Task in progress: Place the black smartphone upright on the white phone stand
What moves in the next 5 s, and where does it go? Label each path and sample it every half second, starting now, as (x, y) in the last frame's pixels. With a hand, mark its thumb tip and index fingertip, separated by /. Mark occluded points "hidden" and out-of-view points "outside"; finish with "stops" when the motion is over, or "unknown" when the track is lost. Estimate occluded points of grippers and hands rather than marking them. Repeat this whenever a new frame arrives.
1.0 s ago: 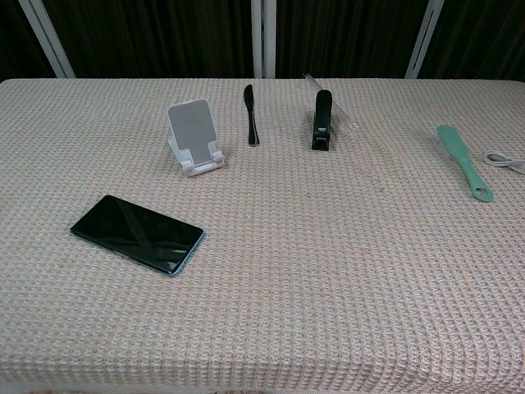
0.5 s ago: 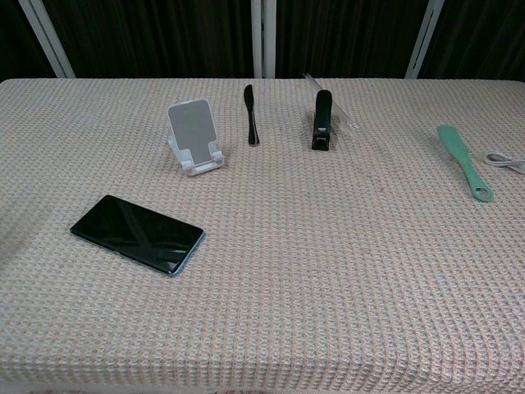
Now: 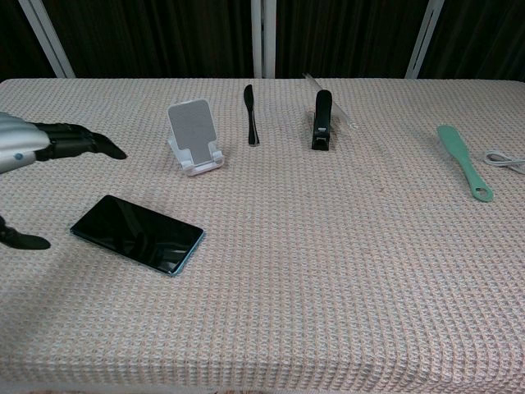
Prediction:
black smartphone: (137, 234) (137, 234) (137, 234) (139, 233) (140, 230) (134, 225) (110, 193) (77, 117) (113, 57) (195, 86) (191, 101)
five-fingered robot hand: (49, 245)/(126, 157) (94, 259)/(166, 190) (95, 257)/(160, 202) (104, 252)/(157, 210) (106, 248)/(156, 208) (101, 245)/(150, 204) (76, 212)/(130, 169) (38, 126)/(104, 90) (69, 46)/(148, 29) (158, 72)/(230, 68) (157, 85)/(227, 89)

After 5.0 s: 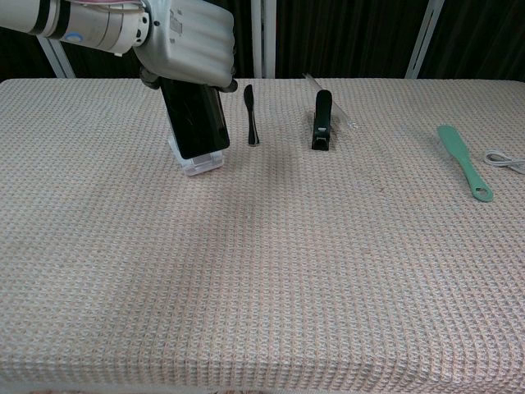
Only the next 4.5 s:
black smartphone: (191, 101) (193, 103) (193, 109) (194, 112) (193, 113) (191, 115) (191, 114) (194, 109) stops
five-fingered robot hand: (157, 85)/(227, 89) (160, 89)/(227, 93) (161, 98)/(227, 99) (161, 102)/(226, 103) (159, 103)/(225, 105) (158, 105)/(223, 106) (160, 108)/(231, 110) (166, 112)/(249, 116) (140, 93)/(248, 72) outside

